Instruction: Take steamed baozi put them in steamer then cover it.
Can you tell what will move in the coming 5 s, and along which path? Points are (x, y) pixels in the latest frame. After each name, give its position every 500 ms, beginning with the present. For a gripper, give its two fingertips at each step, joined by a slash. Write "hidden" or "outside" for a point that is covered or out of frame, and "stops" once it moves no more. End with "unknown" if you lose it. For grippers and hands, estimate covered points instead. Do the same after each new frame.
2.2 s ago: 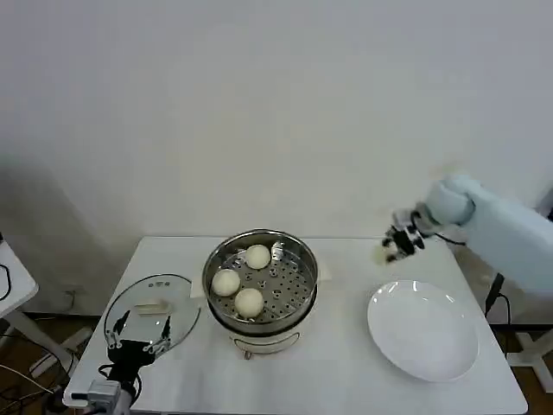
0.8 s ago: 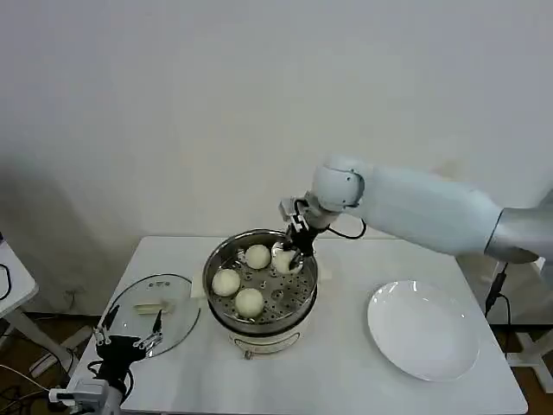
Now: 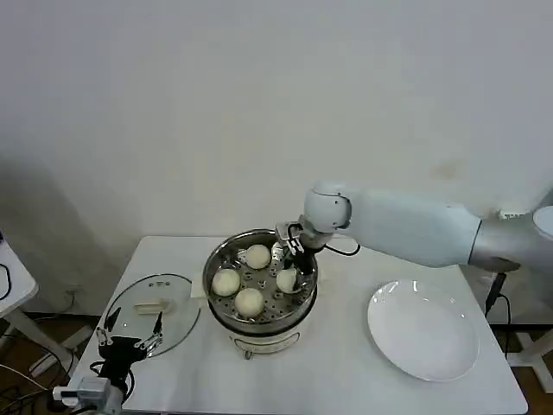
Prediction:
robot's left gripper: (124, 303)/(161, 307) (128, 304)/(164, 307) (129, 306)/(165, 309) (132, 307)/(168, 309) (131, 310)/(167, 313) (131, 315)/(167, 320) (128, 306)/(158, 320) (141, 301)/(155, 319) (145, 285)/(155, 304) (146, 283)/(154, 302) (150, 278)/(159, 297)
robot's right gripper: (292, 295)/(281, 269) (294, 285)/(284, 259) (314, 266)/(307, 236) (332, 239)/(339, 208) (359, 229)/(381, 206) (383, 284)/(411, 275) (396, 307)/(426, 304) (400, 320)/(431, 317) (403, 325)/(434, 322) (404, 326)/(435, 324) (405, 328)/(436, 327)

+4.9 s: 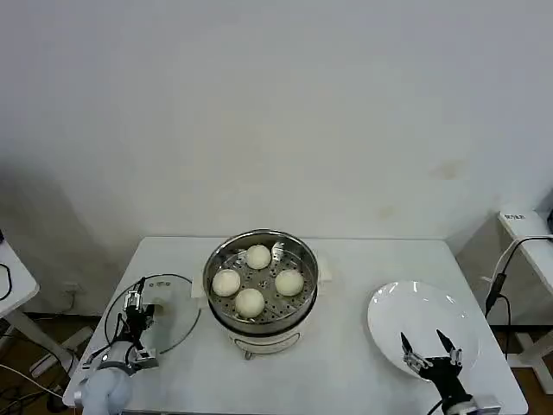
glass lid with white handle: (152, 315) (152, 313) (152, 312) (151, 311) (135, 307) (118, 290) (147, 267) (199, 259) (235, 262) (254, 268) (259, 272)
robot's left gripper: (149, 279)/(158, 297) (152, 280)/(158, 291) (156, 287)/(156, 287) (156, 289)/(156, 289) (136, 282)/(136, 282) (100, 266)/(100, 266) (146, 236)/(146, 236) (210, 226)/(210, 226) (252, 234)/(252, 234) (260, 239)/(260, 239) (267, 242)/(267, 242)
robot's right gripper: (405, 328)/(435, 326) (404, 330)/(435, 329) (402, 332)/(433, 330) (403, 330)/(434, 329) (405, 321)/(436, 319) (406, 309)/(436, 308) (412, 307)/(444, 307) (411, 305)/(444, 306) (401, 307)/(433, 307) (392, 309)/(424, 309) (389, 309)/(421, 309)

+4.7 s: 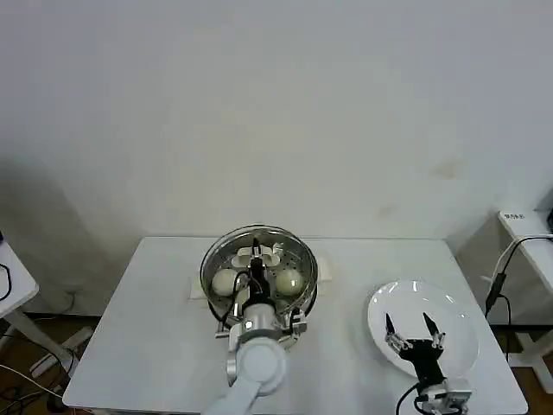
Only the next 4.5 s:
robot's left gripper: (262, 242)/(262, 242) (268, 243)/(268, 243) (268, 246)/(268, 246) (267, 234)/(269, 257) (263, 234)/(266, 257) (254, 239)/(259, 262) (217, 240)/(232, 264) (178, 273)/(209, 292) (158, 315)/(191, 326) (154, 328)/(187, 338)
robot's right gripper: (390, 309)/(422, 309) (389, 309)/(420, 309) (387, 309)/(418, 309) (386, 311)/(417, 310) (385, 312)/(416, 311) (385, 313)/(416, 312) (388, 312)/(420, 310) (375, 314)/(405, 312) (370, 317)/(399, 313) (371, 322)/(400, 319)

